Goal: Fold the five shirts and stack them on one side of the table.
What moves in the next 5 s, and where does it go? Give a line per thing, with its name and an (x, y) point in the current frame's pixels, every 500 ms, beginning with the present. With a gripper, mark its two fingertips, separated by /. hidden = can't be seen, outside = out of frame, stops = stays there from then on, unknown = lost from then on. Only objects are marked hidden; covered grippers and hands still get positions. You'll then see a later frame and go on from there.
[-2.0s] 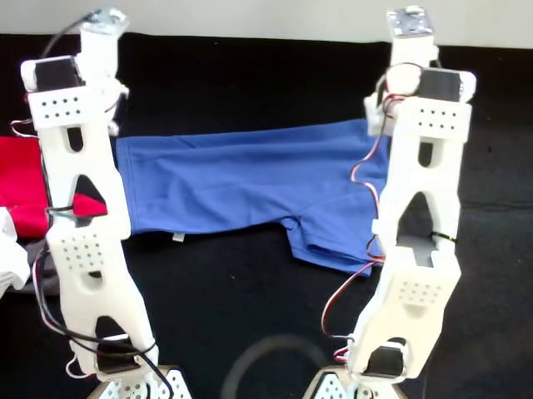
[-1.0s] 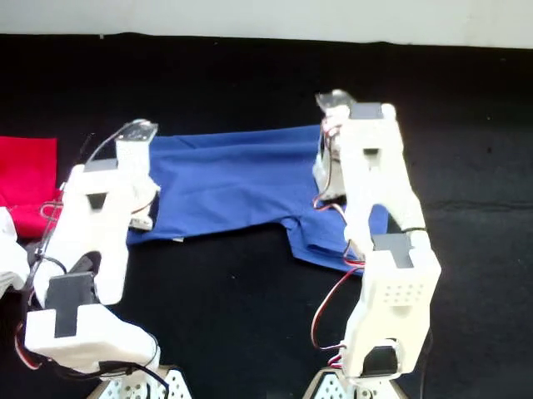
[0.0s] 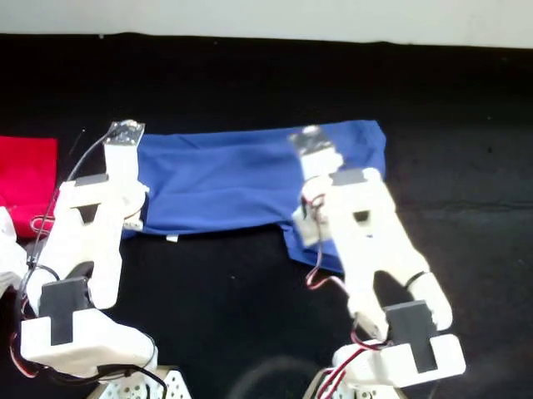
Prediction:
right gripper: (317, 234)/(327, 231) (309, 242)/(322, 236) (305, 235)/(326, 227) (334, 234)/(349, 229) (344, 233)/(357, 230) (327, 235)/(341, 230) (309, 236)/(325, 230) (307, 240)/(322, 233) (315, 245)/(326, 238) (323, 251)/(331, 244) (330, 224)/(337, 219)

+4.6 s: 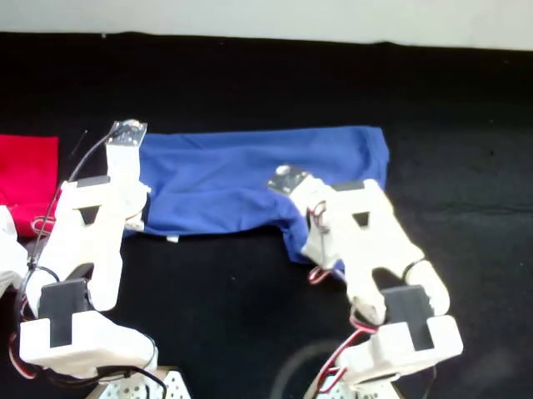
blue shirt: (259, 189) (256, 184) (253, 178) stops
right gripper: (325, 252)/(331, 245) (331, 218)/(338, 212) (337, 183)/(345, 179) (346, 168)/(355, 164) (340, 177)/(351, 174) (318, 186)/(328, 183) (307, 167)/(317, 164) (308, 159)/(318, 155) (308, 172)/(318, 168) (304, 176)/(314, 172) (325, 189)/(336, 186)

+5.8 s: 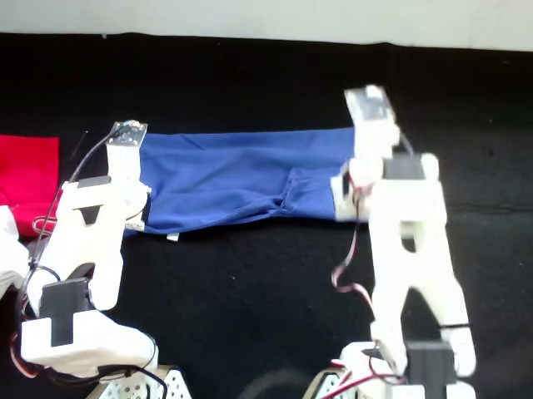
blue shirt: (250, 179) (250, 179) (250, 179) (250, 179) (244, 177) (227, 174) (247, 174) (286, 173) (289, 172) stops
left gripper: (134, 226)/(125, 224) (134, 217)/(120, 216) (133, 181)/(100, 183) (139, 182)/(107, 185) (135, 182)/(112, 183) (120, 163)/(111, 165) (185, 150)/(177, 148) (303, 155)/(296, 151) (330, 153)/(324, 148) (317, 147)/(309, 142) (281, 160)/(273, 156)
right gripper: (359, 209)/(371, 208) (359, 256)/(372, 255) (358, 261)/(371, 260) (358, 261)/(371, 260) (358, 262)/(371, 261) (363, 269)/(376, 269) (391, 295)/(403, 297) stops

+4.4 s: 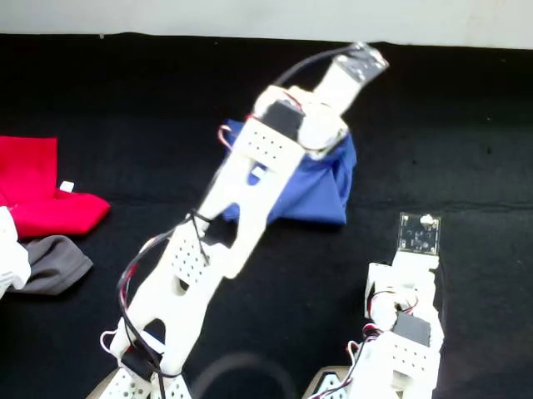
left gripper: (326, 145)/(319, 140) (277, 158)/(270, 154) (295, 169)/(288, 164) (297, 179)/(289, 174) (316, 196)/(309, 190) (333, 201)/(326, 195) (318, 192)/(310, 186) (281, 173)/(272, 168) (257, 218)/(249, 213) (215, 209)/(207, 204) (186, 234)/(177, 231)
right gripper: (390, 294)/(401, 296) (390, 294)/(401, 296) (390, 294)/(401, 296) (390, 294)/(401, 296) (390, 294)/(401, 296) (390, 294)/(401, 296) (390, 294)/(401, 296) (390, 294)/(401, 296) (390, 294)/(401, 296) (395, 246)/(415, 248) (353, 162)/(376, 159)

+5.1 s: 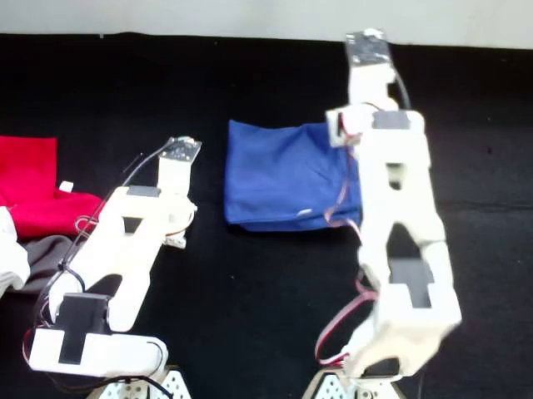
blue shirt: (292, 176) (301, 175) (301, 175) (301, 175) (301, 175) (301, 175) (301, 175) (321, 167) (424, 142) (436, 139) (438, 133)
left gripper: (180, 239)/(171, 236) (180, 239)/(171, 236) (181, 212)/(172, 210) (182, 209)/(173, 206) stops
right gripper: (345, 145)/(368, 141) (360, 150)/(374, 150) (357, 132)/(372, 131) (333, 157)/(349, 155) (328, 172)/(343, 170) (329, 171)/(342, 170) (331, 170)/(341, 170) (359, 164)/(368, 162) (457, 156)/(466, 156) (462, 154)/(471, 153) (471, 135)/(481, 134)

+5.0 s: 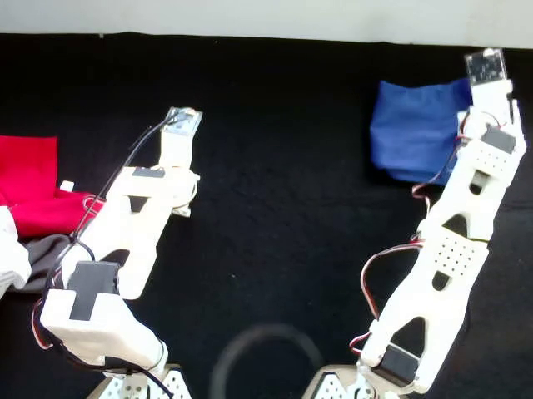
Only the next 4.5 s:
left gripper: (182, 207)/(173, 204) (182, 207)/(173, 204) (182, 207)/(173, 204) (182, 207)/(173, 204) (182, 207)/(173, 204) (182, 207)/(173, 204) (156, 205)/(146, 203) (111, 200)/(101, 201) (40, 247)/(27, 256) (13, 273)/(0, 287)
right gripper: (471, 135)/(481, 134) (471, 131)/(482, 129) (471, 126)/(485, 124) (482, 138)/(495, 137) (493, 150)/(506, 151) (499, 152)/(513, 154) (440, 177)/(456, 176) (348, 243)/(366, 239) (337, 270)/(354, 265) (334, 283)/(351, 278)

